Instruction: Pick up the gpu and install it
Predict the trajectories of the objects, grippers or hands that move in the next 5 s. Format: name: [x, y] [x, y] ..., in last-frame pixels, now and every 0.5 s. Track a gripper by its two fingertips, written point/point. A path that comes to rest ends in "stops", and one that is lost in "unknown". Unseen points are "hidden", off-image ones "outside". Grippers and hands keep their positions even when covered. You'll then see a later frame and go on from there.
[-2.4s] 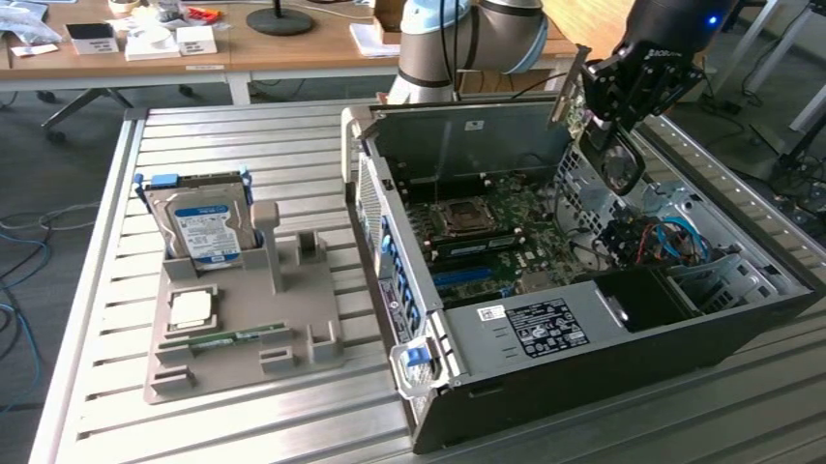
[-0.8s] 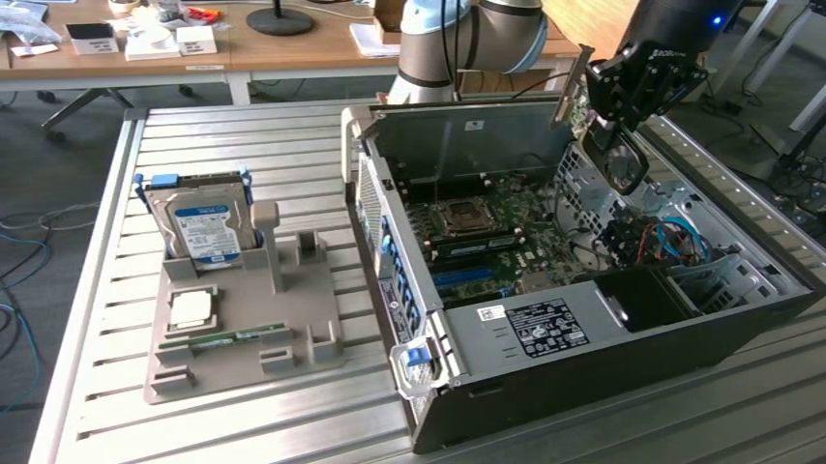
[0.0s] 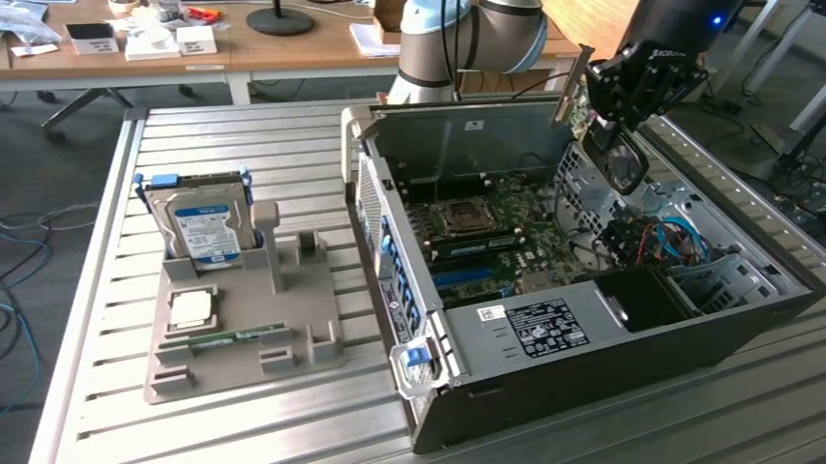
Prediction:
graphics card: [603, 133] [606, 133] [613, 132] stops
gripper: [620, 133]/[607, 134] [622, 132]/[609, 134] [627, 132]/[614, 133] [631, 131]/[618, 133] [641, 130]/[628, 131] stops

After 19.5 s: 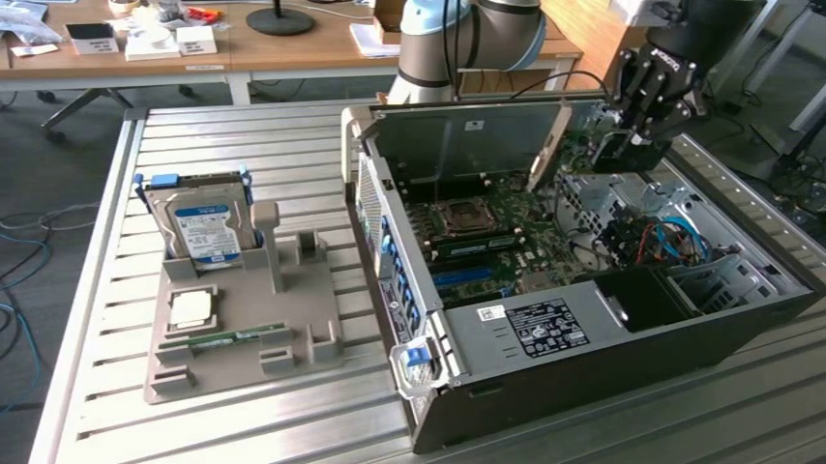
graphics card: [596, 146] [587, 149] [578, 152] [571, 155] [570, 156] [566, 159] [562, 164] [558, 168] [555, 170] [550, 175] [544, 180]
gripper: [622, 136]/[629, 146] [617, 138]/[624, 148] [605, 141]/[612, 151] [597, 144]/[604, 155] [597, 145]/[603, 155] [594, 146]/[601, 157] [587, 153]/[594, 163] [584, 157]/[591, 168] [583, 158]/[590, 168] [576, 161]/[582, 172] [570, 168]/[576, 178]

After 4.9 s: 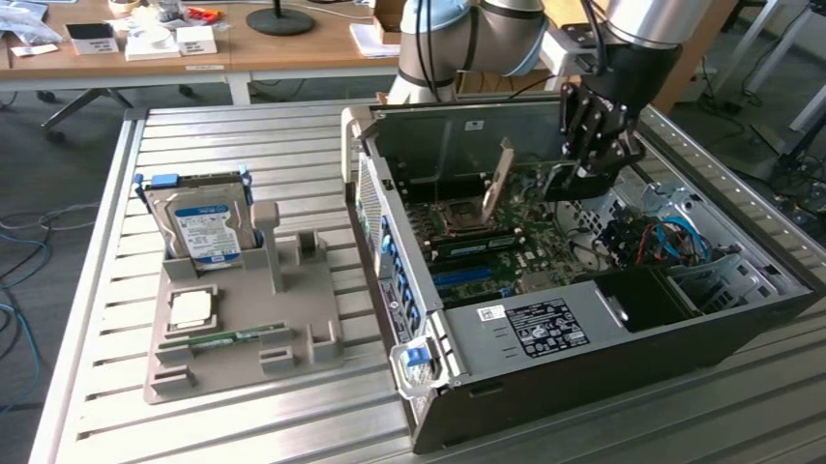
graphics card: [545, 179] [540, 184] [536, 189] [531, 193] [525, 196] [521, 200] [517, 203] [513, 206] [509, 209] [507, 213] [505, 216]
gripper: [571, 166]/[577, 177] [565, 173]/[571, 183] [560, 179]/[566, 189] [558, 181]/[564, 191] [552, 185]/[558, 195] [546, 190]/[551, 200] [542, 193]/[548, 203] [542, 193]/[548, 203] [536, 195]/[541, 206] [532, 201]/[537, 211] [530, 204]/[535, 215]

